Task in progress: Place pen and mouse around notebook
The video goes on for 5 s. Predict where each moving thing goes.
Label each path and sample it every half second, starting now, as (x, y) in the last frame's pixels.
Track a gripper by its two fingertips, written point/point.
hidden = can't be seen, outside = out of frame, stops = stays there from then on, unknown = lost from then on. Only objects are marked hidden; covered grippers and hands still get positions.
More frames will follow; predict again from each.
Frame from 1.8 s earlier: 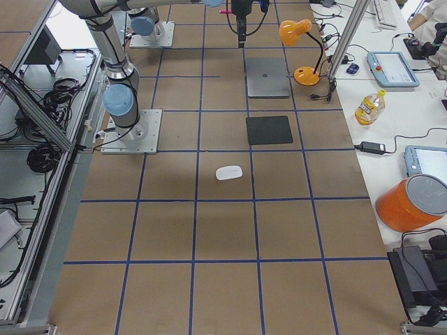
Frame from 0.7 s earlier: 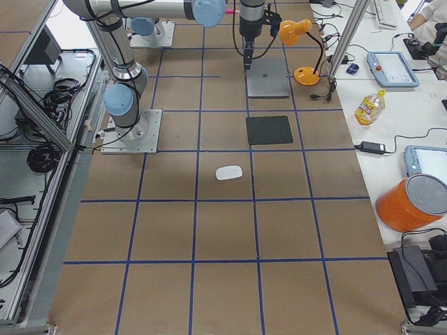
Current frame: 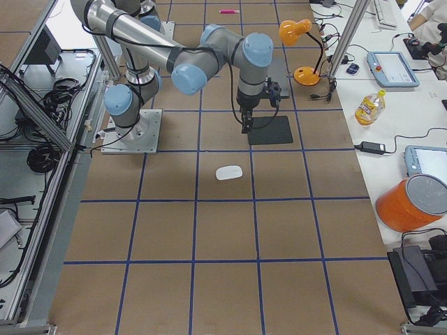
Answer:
white computer mouse: (229, 172) (229, 172) (229, 172) (229, 172) (229, 172) (231, 172) (242, 159) (256, 140) (266, 127) stops
pink pen: (229, 12) (229, 12) (229, 12) (229, 12) (229, 12) (229, 12) (230, 11) (230, 9) (231, 11) (234, 24) (236, 36)
left gripper: outside outside outside (228, 6)/(228, 1) (230, 12)/(230, 7) (231, 14)/(231, 10) (232, 12)/(231, 9) (233, 11)/(232, 7) (234, 12)/(232, 10) (237, 24)/(234, 22) (239, 35)/(236, 34)
right gripper: (245, 133)/(247, 122) (244, 149)/(244, 137) (242, 165)/(241, 153) (240, 181)/(239, 168) (238, 180)/(237, 168) (240, 180)/(238, 168) (251, 165)/(249, 154) (265, 146)/(263, 136) (275, 132)/(273, 122) (275, 130)/(274, 120) (276, 127)/(275, 117)

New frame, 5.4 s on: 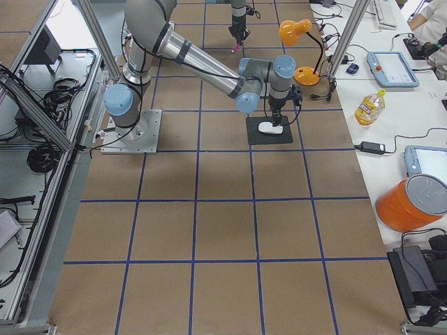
pink pen: (238, 46) (235, 55) (231, 63) (231, 70) (232, 73) stops
left gripper: (241, 44)/(237, 43) (238, 52)/(234, 51) (234, 61)/(231, 60) (234, 67)/(230, 66) (236, 67)/(231, 66) (241, 63)/(231, 62) (245, 58)/(231, 57) outside outside outside outside
right gripper: (277, 126)/(276, 115) (265, 96)/(265, 87) (252, 66)/(254, 58) (247, 50)/(249, 43) (247, 50)/(248, 43) (247, 53)/(248, 45) (247, 55)/(247, 47) stops

